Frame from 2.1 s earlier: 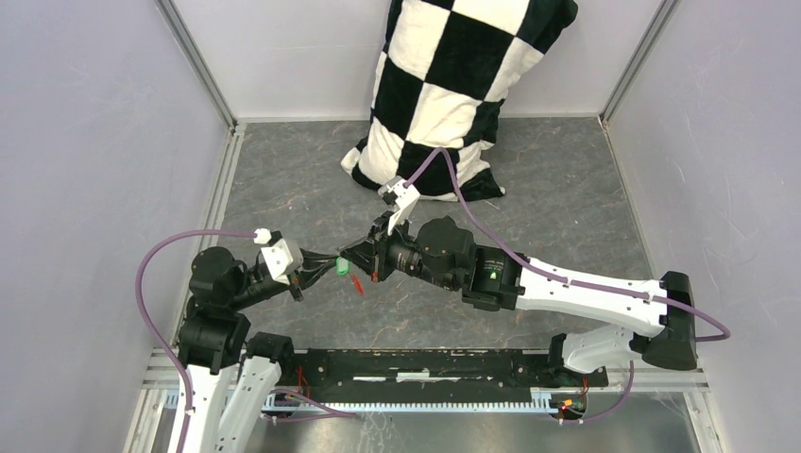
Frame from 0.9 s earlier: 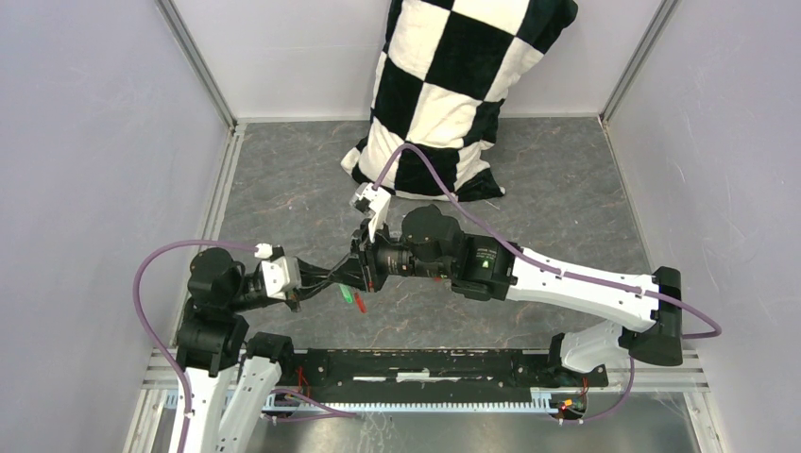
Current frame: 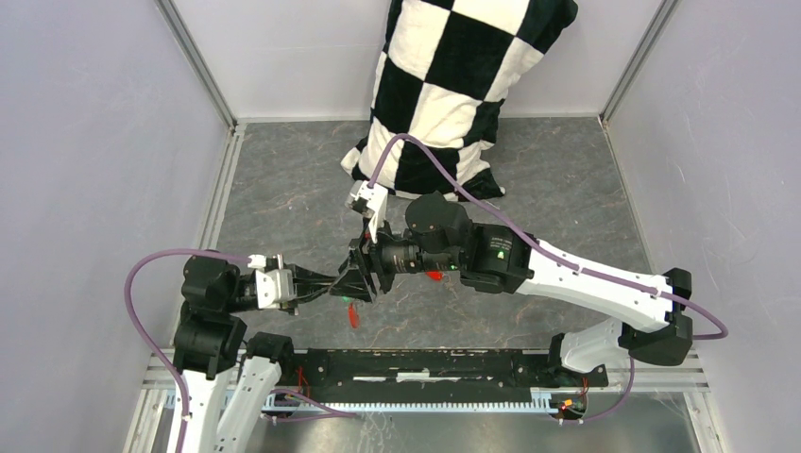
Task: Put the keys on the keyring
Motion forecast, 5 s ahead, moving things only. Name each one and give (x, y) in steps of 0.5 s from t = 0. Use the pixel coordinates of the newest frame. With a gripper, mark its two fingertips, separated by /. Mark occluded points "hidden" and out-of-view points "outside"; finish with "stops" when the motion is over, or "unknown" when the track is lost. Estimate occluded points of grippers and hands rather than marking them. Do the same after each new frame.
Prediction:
metal keyring holder with red grip: (352, 305) (354, 304) (355, 305) (353, 311) (351, 314) (350, 314) (350, 314) (360, 304) (360, 293) (352, 288) (351, 287)
robot's left gripper: (348, 280)/(348, 280) (348, 280)/(348, 280) (349, 288)/(349, 288) (348, 293)/(348, 293) (348, 293)/(348, 293) (348, 293)/(348, 293) (348, 292)/(348, 292) (334, 253)/(342, 279) (339, 259)/(347, 286) stops
robot's right gripper: (330, 289)/(338, 271) (330, 285)/(341, 260) (368, 275)/(373, 250) (359, 297)/(357, 274) (348, 297)/(345, 281) (347, 293)/(347, 287) (346, 290)/(346, 290) (353, 277)/(353, 277) (356, 269)/(356, 269) stops

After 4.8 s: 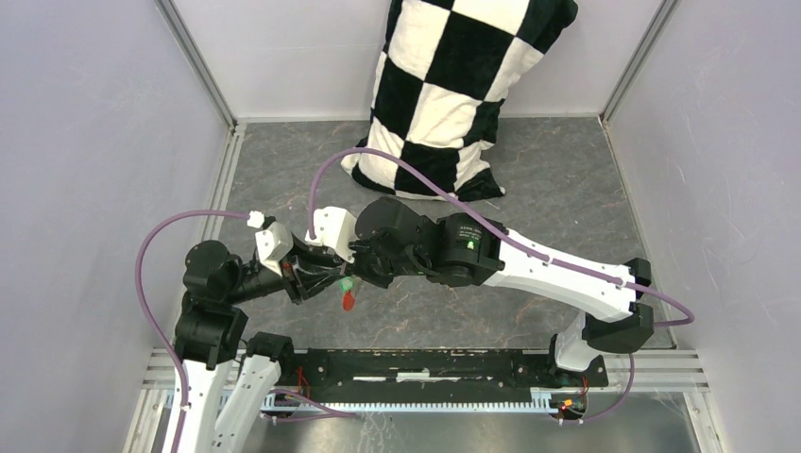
metal keyring holder with red grip: (349, 287) (354, 289) (358, 292) (355, 302) (355, 306) (356, 304) (354, 301) (355, 295) (355, 282) (346, 274) (349, 278)
key with green tag: (347, 283) (347, 281) (349, 280) (346, 289) (343, 295) (347, 293) (353, 289) (348, 279) (346, 267) (342, 261) (343, 269)
robot's left gripper: (345, 259)/(349, 268) (345, 262)/(345, 262) (342, 259)/(346, 270) (341, 274)/(342, 282) (343, 279)/(343, 281) (344, 283)/(344, 284) (342, 275)/(344, 295) (336, 246)/(344, 283) (339, 243)/(350, 274) (337, 246)/(346, 266) (337, 251)/(339, 256)
robot's right gripper: (353, 267)/(353, 267) (350, 266)/(350, 266) (351, 265)/(351, 265) (355, 278)/(355, 278) (345, 278)/(345, 278) (347, 275)/(347, 275) (346, 268)/(346, 268) (350, 264)/(350, 264) (346, 250)/(346, 250) stops

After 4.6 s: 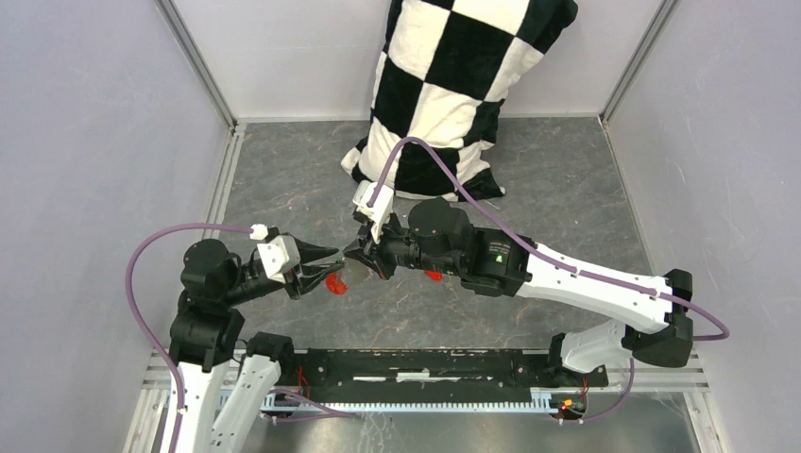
metal keyring holder with red grip: (343, 273) (352, 280) (357, 288) (348, 297) (348, 303) stops
key with green tag: (340, 260) (344, 272) (346, 283) (345, 293) (344, 298) (344, 303) stops
robot's left gripper: (338, 250)/(343, 261) (337, 253)/(338, 255) (338, 262)/(341, 270) (341, 266)/(343, 275) (343, 270)/(344, 276) (345, 281)/(345, 282) stops
robot's right gripper: (344, 251)/(344, 251) (348, 252)/(348, 252) (348, 261)/(348, 261) (349, 271)/(349, 271) (349, 272)/(349, 272) (343, 276)/(343, 276) (341, 272)/(342, 250) (344, 284)/(343, 269) (347, 287)/(345, 270) (347, 288)/(345, 270) (342, 287)/(342, 285)

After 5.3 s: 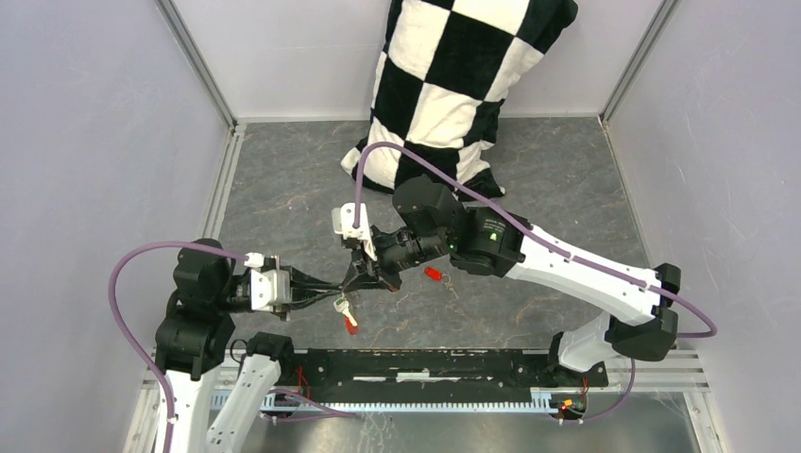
metal keyring holder with red grip: (349, 309) (358, 308) (361, 300) (357, 295) (349, 293) (341, 290) stops
key with green tag: (344, 309) (348, 304) (350, 293) (346, 286) (338, 283) (329, 279) stops
robot's left gripper: (345, 288)/(345, 288) (344, 270)/(346, 312) (348, 273)/(351, 312) (355, 272)/(356, 307) (358, 271)/(356, 305) (359, 282)/(355, 310) (358, 295)/(356, 302) (359, 290)/(355, 309) (359, 291)/(354, 312) (358, 293)/(354, 313) (356, 300)/(356, 300)
robot's right gripper: (341, 287)/(341, 287) (349, 281)/(349, 281) (358, 263)/(358, 263) (359, 259)/(359, 259) (352, 256)/(352, 256) (341, 254)/(341, 254) (340, 254)/(340, 254) (343, 256)/(343, 256) (339, 258)/(339, 258) stops

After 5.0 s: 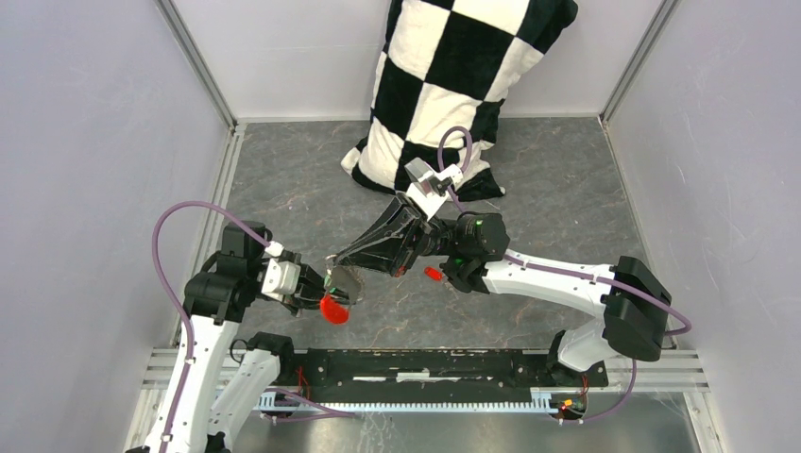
metal keyring holder with red grip: (340, 294) (348, 296) (366, 315) (360, 335) (360, 335) (360, 335) (358, 334) (356, 328) (354, 319) (352, 311) (351, 309)
key with green tag: (329, 283) (342, 291) (355, 297) (353, 297) (354, 297) (353, 296) (351, 295) hidden hidden hidden (333, 282)
robot's left gripper: (355, 300)/(355, 300) (355, 298)/(355, 298) (342, 253)/(342, 253) (339, 252)/(339, 252) (344, 276)/(343, 288) (337, 269)/(337, 279) (331, 264)/(332, 275) (330, 266)/(332, 277) (330, 266)/(331, 277) (329, 272)/(330, 283) (334, 281)/(334, 302)
robot's right gripper: (334, 257)/(334, 257) (339, 255)/(339, 255) (364, 280)/(359, 269) (370, 278)/(370, 254) (405, 364)/(405, 347) (391, 375)/(388, 360) (383, 367)/(382, 356) (382, 365)/(381, 353) (381, 333)/(382, 321) (382, 322)/(382, 321) (376, 314)/(376, 314)

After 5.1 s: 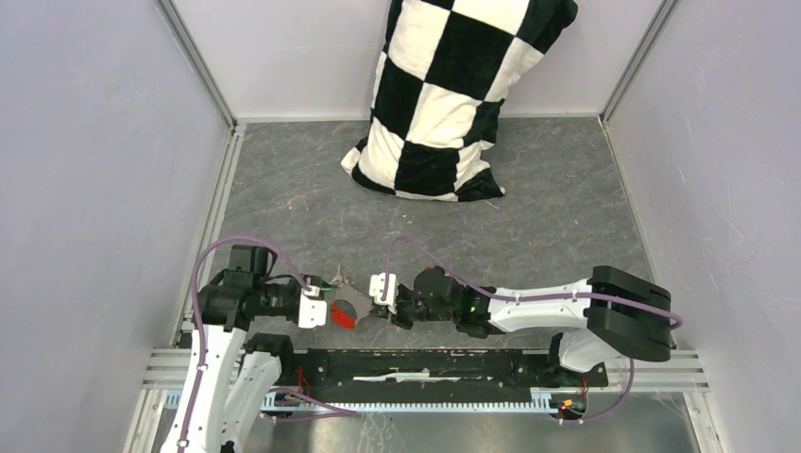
metal keyring holder with red grip: (350, 309) (358, 323) (360, 317) (358, 316) (359, 314) (359, 317) (359, 317) (358, 317) (358, 315) (369, 304) (367, 303)
key with green tag: (333, 282) (347, 314) (371, 328) (356, 336) (354, 329) (356, 331) (354, 330) (353, 327) (355, 321) (366, 309) (368, 320)
robot's left gripper: (337, 288)/(335, 309) (344, 306)/(342, 320) (344, 298)/(342, 310) (342, 303)/(341, 307) (339, 299)/(339, 306) (341, 286)/(341, 304) (343, 293)/(343, 306) (344, 298)/(344, 303) (343, 297)/(343, 297) (350, 284)/(350, 284) (348, 283)/(348, 283)
robot's right gripper: (371, 312)/(371, 312) (353, 307)/(353, 307) (339, 297)/(339, 297) (341, 299)/(341, 299) (346, 297)/(346, 297) (346, 300)/(346, 300) (345, 300)/(345, 300) (344, 299)/(344, 299) (343, 303)/(343, 296) (373, 273)/(374, 257) (364, 283)/(363, 265)

